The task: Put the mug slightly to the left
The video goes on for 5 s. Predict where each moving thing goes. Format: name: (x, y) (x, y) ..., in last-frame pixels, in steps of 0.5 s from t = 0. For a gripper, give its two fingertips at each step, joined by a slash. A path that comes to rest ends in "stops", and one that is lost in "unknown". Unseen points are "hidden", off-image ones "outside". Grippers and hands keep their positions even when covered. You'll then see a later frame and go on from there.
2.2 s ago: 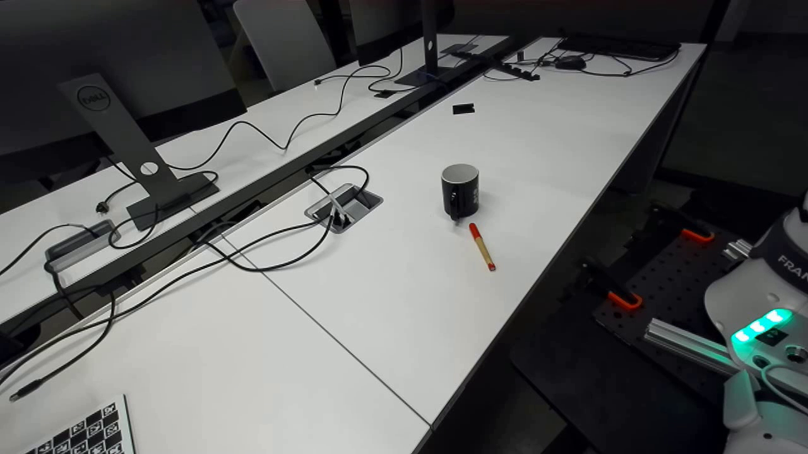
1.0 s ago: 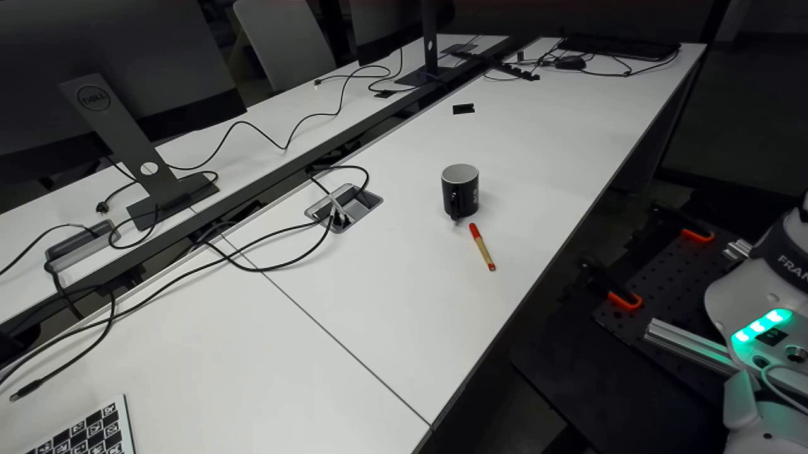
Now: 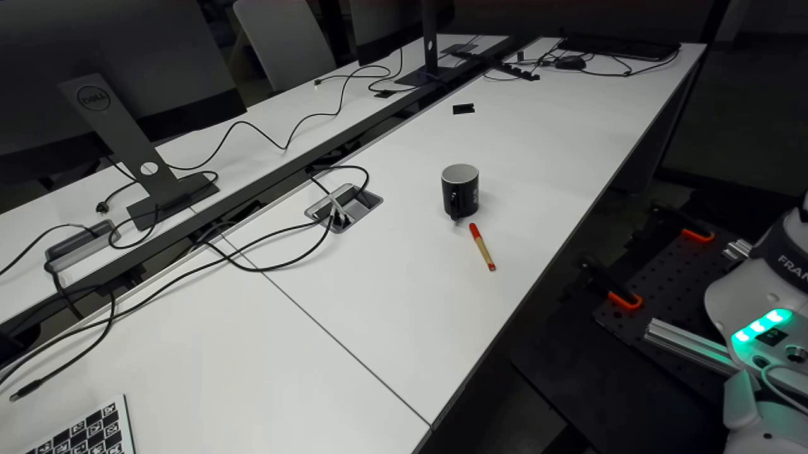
gripper: outside outside outside outside (543, 30)/(495, 49) (535, 74)/(487, 95) (535, 76)/(487, 97) (523, 102)/(477, 121) (504, 143)/(457, 156) (491, 173)/(444, 180) (487, 175)/(441, 181)

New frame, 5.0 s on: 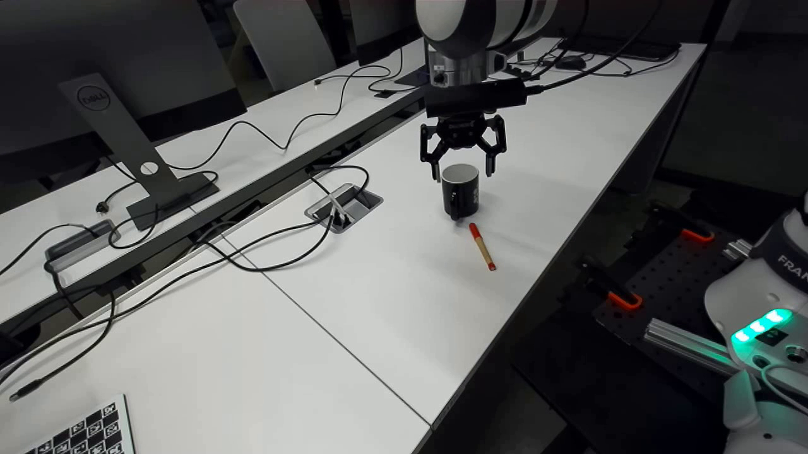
black mug: (460, 192) (460, 192) (460, 192) (460, 192) (460, 192) (460, 192) (459, 192) (458, 191) (457, 189) (455, 185) (443, 175)
gripper: (487, 175)/(441, 181) (477, 186)/(432, 188) (462, 195)/(419, 193) (458, 199)/(418, 192) (469, 191)/(429, 186) (468, 191)/(429, 188) (471, 194)/(433, 190) (464, 195)/(443, 192) (456, 195)/(449, 194) (457, 193)/(449, 193) (446, 175)/(438, 175)

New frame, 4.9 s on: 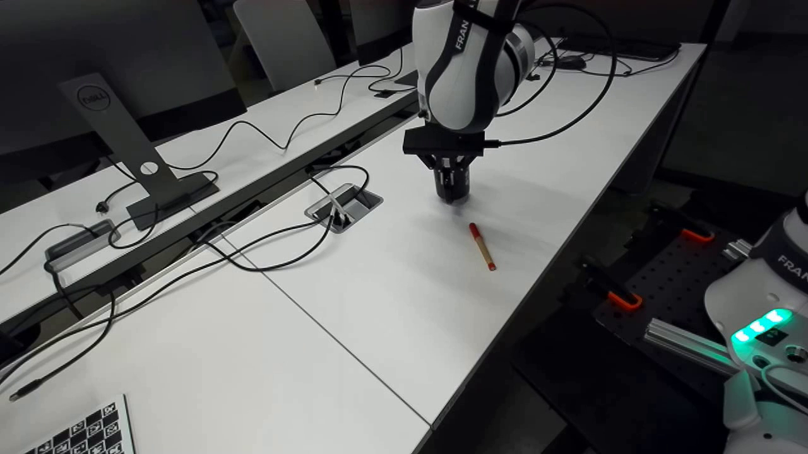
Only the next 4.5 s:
black mug: (452, 178) (418, 168) (397, 194) (376, 222) (356, 250) stops
gripper: (451, 181)/(444, 180) (423, 172)/(416, 172) (398, 191)/(390, 193) (384, 220)/(378, 224) (380, 241)/(376, 247) (378, 237)/(374, 242) (381, 237)/(373, 246) (381, 219)/(359, 243) (379, 187)/(352, 210) (376, 155)/(346, 176)

